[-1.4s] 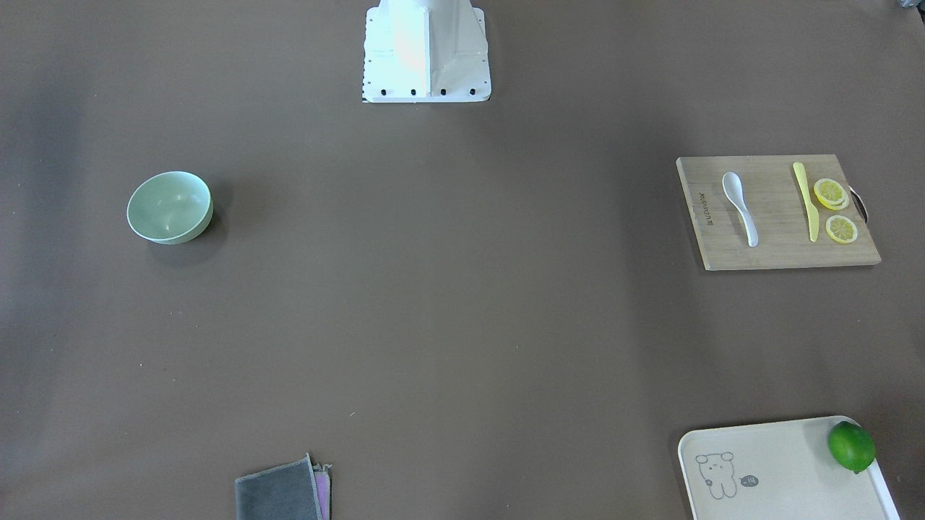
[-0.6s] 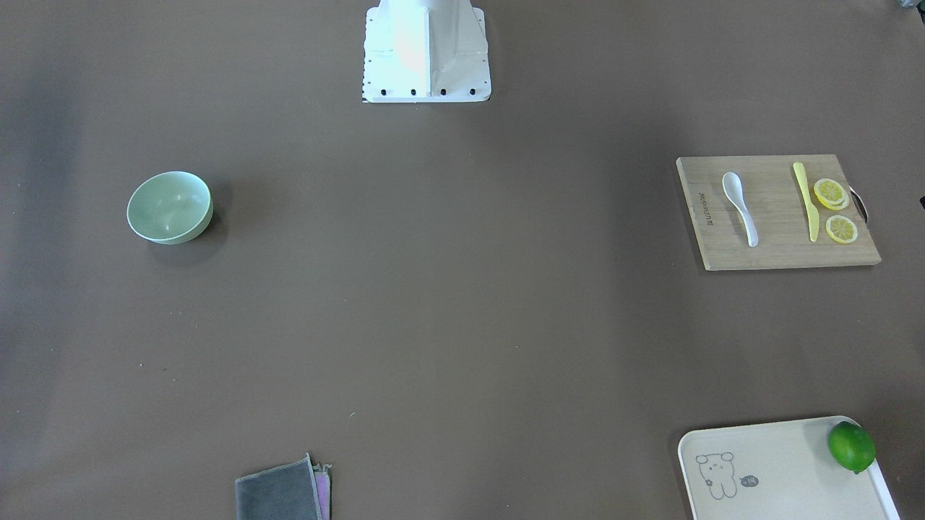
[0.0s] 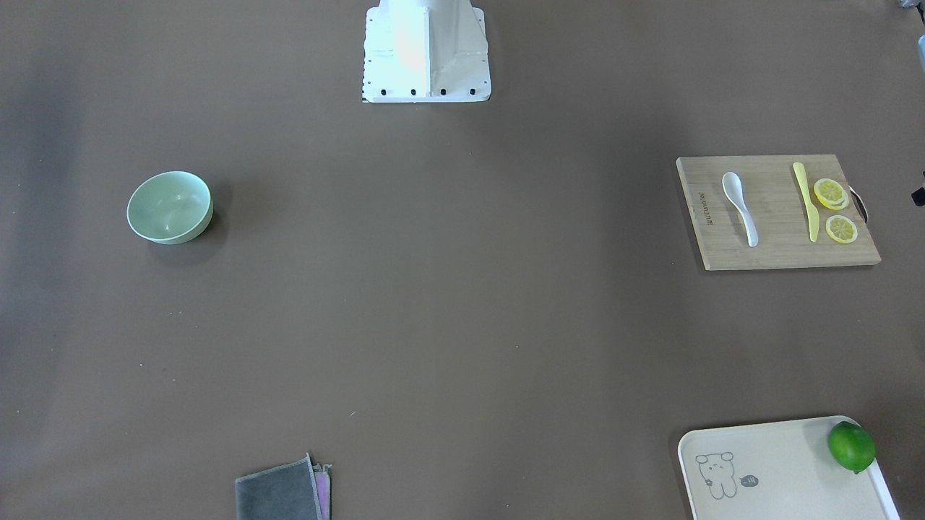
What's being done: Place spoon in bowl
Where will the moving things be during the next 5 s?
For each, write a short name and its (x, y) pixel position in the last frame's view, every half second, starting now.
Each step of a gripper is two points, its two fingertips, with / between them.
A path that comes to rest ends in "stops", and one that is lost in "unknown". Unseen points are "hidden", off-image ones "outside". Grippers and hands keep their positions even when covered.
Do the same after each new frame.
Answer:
robot's left gripper: outside/(917, 202) outside/(910, 203) outside/(911, 199) outside/(909, 195) outside/(885, 201) (885, 223)/(827, 215) (877, 225)/(819, 219) stops
robot's right gripper: outside outside outside outside outside (76, 192)/(16, 199) (143, 195)/(92, 201) (153, 203)/(106, 207) (154, 209)/(111, 213) (150, 220)/(117, 223) (143, 220)/(140, 221)

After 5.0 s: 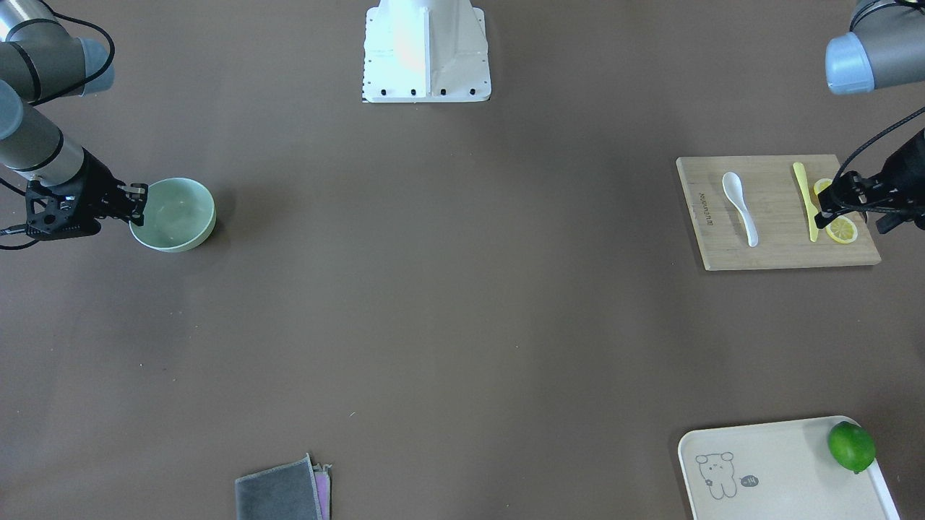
light green bowl: (173, 215) (249, 207) (324, 198) (399, 190) (421, 188) (441, 186) stops
white spoon: (740, 205) (740, 205) (740, 205) (740, 205) (740, 205) (740, 205) (739, 205) (739, 205) (699, 202) (616, 196) (534, 190)
robot's left gripper: (877, 229)/(819, 224) (878, 224)/(824, 222) (837, 222)/(790, 225) (791, 227)/(751, 230) (784, 224)/(747, 226) (770, 222)/(737, 224) (762, 223)/(739, 224) (753, 224)/(744, 225) (740, 219)/(733, 219) (680, 227)/(672, 226) (553, 222)/(545, 222)
robot's right gripper: (144, 220)/(141, 220) (220, 210)/(218, 211) (315, 196)/(313, 196) (371, 191)/(368, 191) (396, 190)/(394, 190) (411, 189)/(408, 190) (428, 187)/(394, 187) (403, 183)/(358, 183) (359, 187)/(313, 184) (274, 203)/(227, 200) (182, 214)/(133, 213)

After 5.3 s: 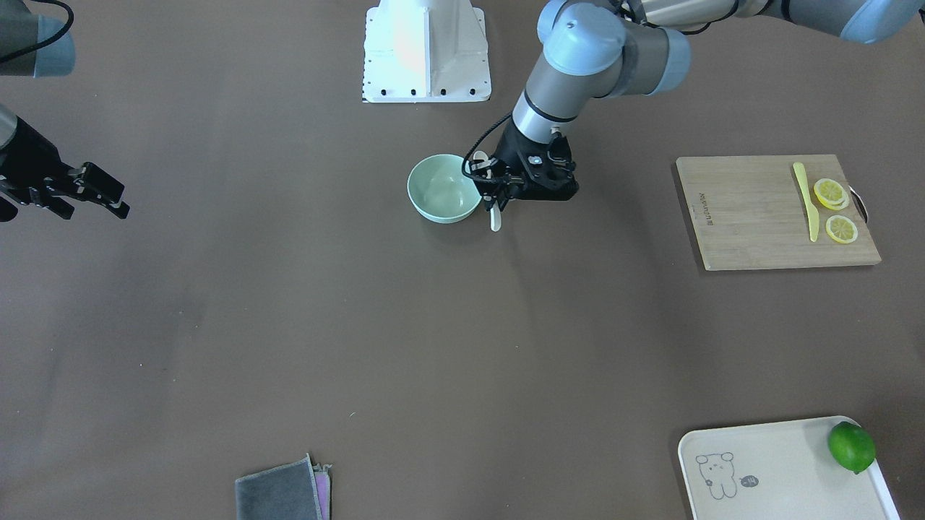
white spoon: (487, 186) (472, 194) (456, 202) (448, 207) stops
robot's left gripper: (498, 209)/(489, 209) (453, 202)/(444, 202) (536, 206)/(488, 202) (705, 207)/(645, 200) (907, 202)/(841, 189) outside outside outside outside outside outside
robot's right gripper: (126, 213)/(75, 213) (62, 206)/(8, 207) (19, 201)/outside outside outside outside outside outside outside outside outside

